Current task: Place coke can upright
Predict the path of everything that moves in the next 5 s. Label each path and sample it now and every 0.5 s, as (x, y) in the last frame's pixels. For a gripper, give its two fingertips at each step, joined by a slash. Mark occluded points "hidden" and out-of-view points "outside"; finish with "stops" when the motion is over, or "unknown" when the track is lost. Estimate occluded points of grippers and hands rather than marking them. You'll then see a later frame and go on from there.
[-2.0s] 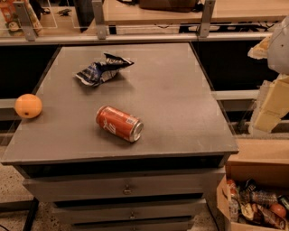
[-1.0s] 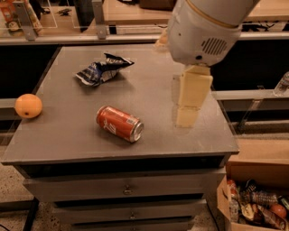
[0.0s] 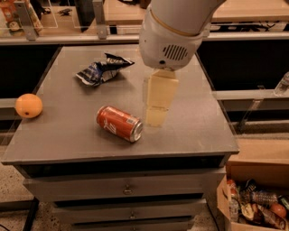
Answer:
red coke can: (120, 124) (120, 124) (120, 124) (120, 124) (120, 124) (120, 124) (120, 124) (120, 124) (120, 124) (117, 123) (116, 118)
robot gripper: (153, 129)/(139, 52) (124, 141)/(121, 67) (108, 145)/(114, 75) (100, 142)/(113, 76) (93, 139)/(116, 78) (92, 140)/(122, 84) (92, 141)/(128, 88) (96, 144)/(132, 94) (101, 144)/(132, 100) (104, 137)/(122, 107) (104, 130)/(117, 105)

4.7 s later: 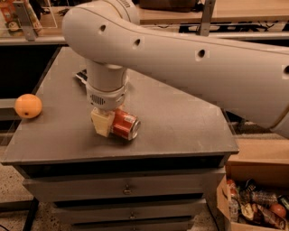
red coke can: (116, 122) (115, 115) (119, 109) (124, 105) (131, 99) (124, 100) (118, 102) (117, 102) (117, 104) (118, 105) (120, 106)
robot gripper: (106, 135)/(119, 110) (103, 128)/(117, 103) (106, 120)/(117, 96) (108, 115)/(121, 91) (116, 109)/(128, 82) (110, 110)/(122, 82) (105, 111)/(117, 83) (104, 110)/(117, 83) (105, 111)/(118, 85) (107, 112)/(120, 87) (112, 122)/(122, 83)

